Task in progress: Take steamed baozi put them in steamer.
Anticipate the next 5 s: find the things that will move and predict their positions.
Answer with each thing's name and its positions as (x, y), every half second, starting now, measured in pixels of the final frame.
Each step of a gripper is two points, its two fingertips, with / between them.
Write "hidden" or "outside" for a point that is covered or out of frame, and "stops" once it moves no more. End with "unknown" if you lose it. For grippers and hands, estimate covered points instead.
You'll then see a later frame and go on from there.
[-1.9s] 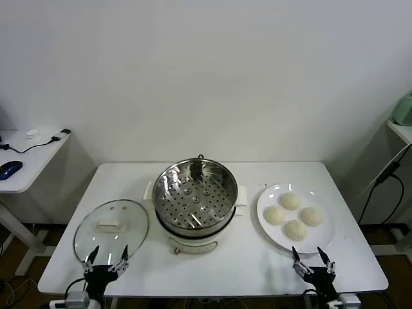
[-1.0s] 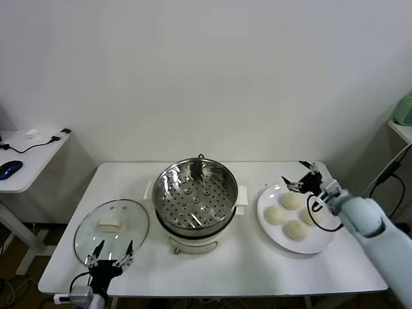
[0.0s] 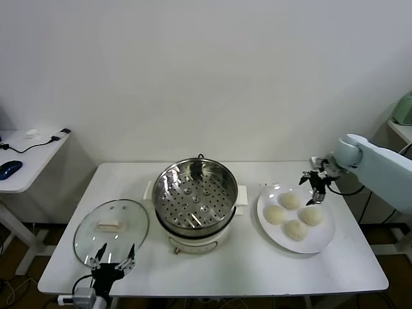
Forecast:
white baozi: (290, 201) (290, 201) (279, 182) (268, 163) (238, 157) (206, 171) (198, 179) stops
robot's left gripper: (107, 244)/(134, 244) (108, 247)/(135, 247) (109, 247)/(136, 247) (111, 247)/(139, 248) (116, 244)/(143, 246) (117, 245)/(144, 246) stops
robot's right gripper: (299, 188)/(304, 208) (293, 191)/(297, 210) (291, 195)/(293, 208) (278, 162)/(282, 176) (218, 152)/(231, 163) (194, 171)/(210, 176) (189, 176)/(205, 180) (187, 176)/(209, 181) (214, 154)/(236, 167) (281, 176)/(293, 197) (284, 197)/(289, 219)

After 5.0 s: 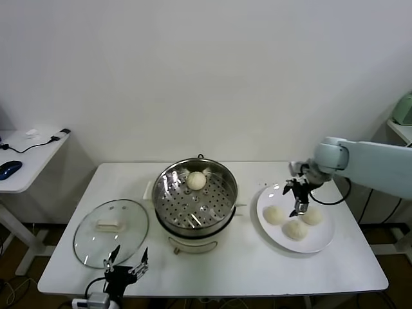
white baozi: (275, 215) (275, 215) (275, 211) (273, 191) (250, 167) (189, 177) (175, 194) (173, 198) stops
robot's left gripper: (120, 246)/(147, 247) (119, 247)/(146, 249) (120, 247)/(146, 249) (120, 246)/(147, 248) (126, 242)/(153, 245) (130, 244)/(157, 248) (131, 245)/(159, 249) (132, 246)/(159, 251) (133, 245)/(160, 249) (130, 245)/(157, 250) (129, 247)/(157, 251)
robot's right gripper: (284, 197)/(289, 219) (278, 203)/(281, 224) (276, 208)/(278, 224) (277, 194)/(279, 207) (240, 155)/(242, 170) (187, 174)/(188, 190) (175, 187)/(176, 202) (174, 184)/(175, 207) (214, 163)/(219, 186) (286, 186)/(294, 209) (300, 211)/(306, 234)

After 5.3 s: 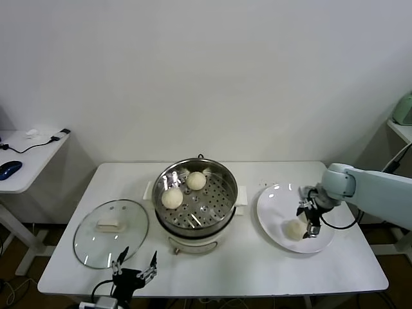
white baozi: (295, 230) (294, 225) (293, 220) (256, 168) (217, 188) (197, 215) stops
robot's right gripper: (299, 217)/(305, 240) (296, 222)/(300, 240) (293, 206)/(297, 223) (244, 159)/(255, 175) (198, 195)/(217, 203) (188, 212)/(207, 215) (181, 210)/(208, 214) (227, 164)/(249, 179) (305, 175)/(319, 196) (320, 200)/(328, 222) (313, 205)/(319, 226)

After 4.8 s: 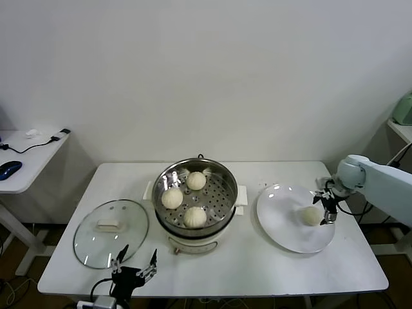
white baozi: (312, 216) (311, 213) (299, 194) (256, 163) (242, 175) (227, 187) (216, 197) stops
robot's left gripper: (128, 245)/(156, 249) (131, 245)/(158, 249) (132, 244)/(160, 248) (131, 236)/(159, 241) (128, 235)/(156, 239) (127, 235)/(155, 239) (126, 235)/(154, 239) (121, 229)/(149, 231) (112, 224)/(141, 225) (102, 221)/(132, 222) (86, 215)/(118, 220)
robot's right gripper: (315, 205)/(321, 226) (314, 209)/(318, 225) (304, 183)/(307, 197) (245, 156)/(248, 172) (220, 181)/(222, 197) (219, 190)/(221, 206) (218, 176)/(219, 199) (226, 117)/(216, 138) (275, 118)/(255, 131) (308, 162)/(285, 167) (316, 215)/(292, 214)

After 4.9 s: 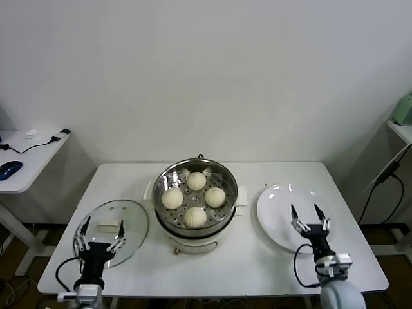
glass lid with white handle: (111, 233) (111, 233) (111, 233) (111, 233) (111, 233) (111, 233) (105, 230) (93, 212) (119, 196) (160, 188) (194, 189)
robot's left gripper: (91, 217)/(122, 220) (93, 218)/(114, 229) (102, 221)/(112, 234) (102, 216)/(110, 229) (102, 213)/(108, 224) (106, 218)/(108, 221) (102, 218)/(103, 219) (83, 198)/(84, 199) (103, 174)/(104, 176) (152, 167)/(153, 168) (188, 167)/(188, 169)
robot's right gripper: (314, 207)/(291, 207) (316, 232)/(292, 229) (318, 235)/(293, 232) (317, 234)/(293, 232) (317, 234)/(292, 232) (313, 232)/(288, 229) (312, 231)/(287, 229) (314, 228)/(289, 227) (312, 223)/(287, 224) (310, 226)/(284, 227) (313, 230)/(287, 231)

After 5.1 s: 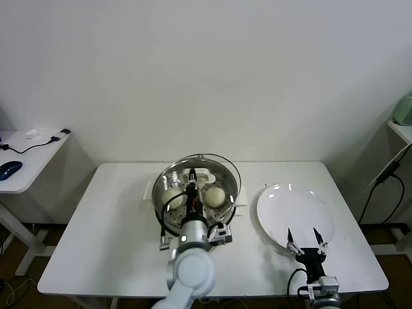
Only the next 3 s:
robot's left gripper: (191, 168)/(192, 169) (193, 171)/(193, 173) (191, 172)/(192, 174) (191, 174)/(191, 175) (192, 171)/(195, 182) (168, 160)/(185, 178) (101, 181)/(130, 188)
robot's right gripper: (313, 230)/(288, 231) (311, 231)/(286, 231) (311, 229)/(285, 229) (313, 228)/(288, 228) (312, 225)/(286, 226) (309, 221)/(283, 222) (309, 221)/(283, 222)

